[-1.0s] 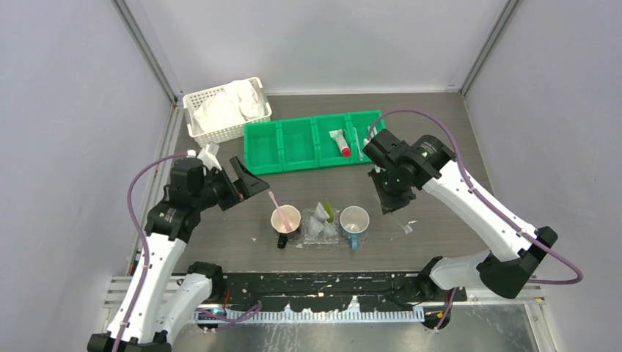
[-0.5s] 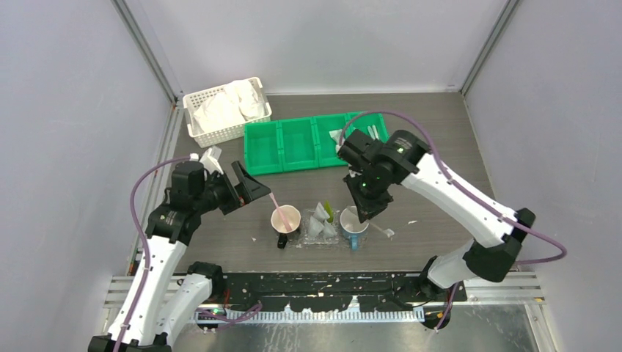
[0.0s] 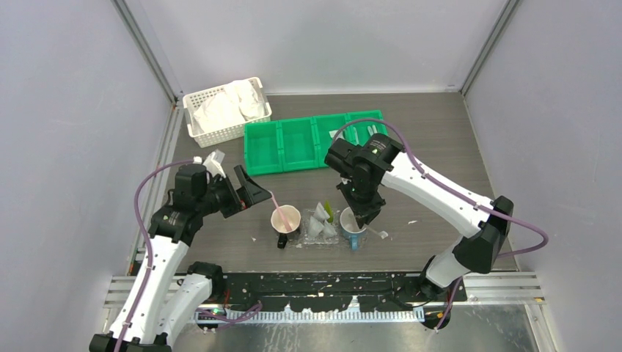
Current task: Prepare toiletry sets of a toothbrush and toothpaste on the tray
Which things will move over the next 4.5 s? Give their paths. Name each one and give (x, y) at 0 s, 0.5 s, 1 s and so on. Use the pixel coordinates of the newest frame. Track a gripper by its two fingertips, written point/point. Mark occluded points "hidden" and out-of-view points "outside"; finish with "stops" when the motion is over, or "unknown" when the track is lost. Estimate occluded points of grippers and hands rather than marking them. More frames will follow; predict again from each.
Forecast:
robot's left gripper: (250, 204)/(270, 194) (251, 206)/(270, 196) (251, 207)/(270, 197) (251, 208)/(270, 197) (251, 208)/(271, 198) (245, 202)/(266, 192) (235, 217)/(255, 210) (227, 234)/(248, 225) (217, 198)/(243, 189) (212, 192)/(239, 183)
robot's right gripper: (361, 226)/(364, 225) (370, 225)/(373, 224) (368, 233)/(371, 232) (362, 231)/(364, 229) (355, 226)/(373, 218) (364, 162)/(390, 161) (379, 204)/(403, 210) (375, 200)/(400, 207) (388, 168)/(415, 176) (380, 179)/(407, 185)

